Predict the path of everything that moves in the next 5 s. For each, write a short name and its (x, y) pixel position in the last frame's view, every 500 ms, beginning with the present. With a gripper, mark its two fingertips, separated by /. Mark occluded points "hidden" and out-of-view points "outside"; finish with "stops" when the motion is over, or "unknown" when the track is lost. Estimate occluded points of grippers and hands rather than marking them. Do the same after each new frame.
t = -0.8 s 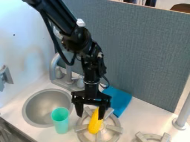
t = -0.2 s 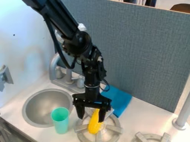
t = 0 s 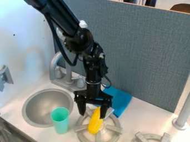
yellow toy corn cob: (96, 121) (96, 121) (94, 121) (101, 119) (131, 130) (157, 141) hidden (155, 141) stops
black robot gripper: (83, 115)/(102, 118) (85, 118)/(105, 123) (86, 122)/(102, 126) (94, 120)/(108, 125) (122, 131)/(137, 133) (147, 141)/(164, 141) (146, 141)/(164, 141) (141, 141)/(166, 141) (136, 141)/(160, 141) (130, 138)/(153, 141) (118, 130)/(140, 141)

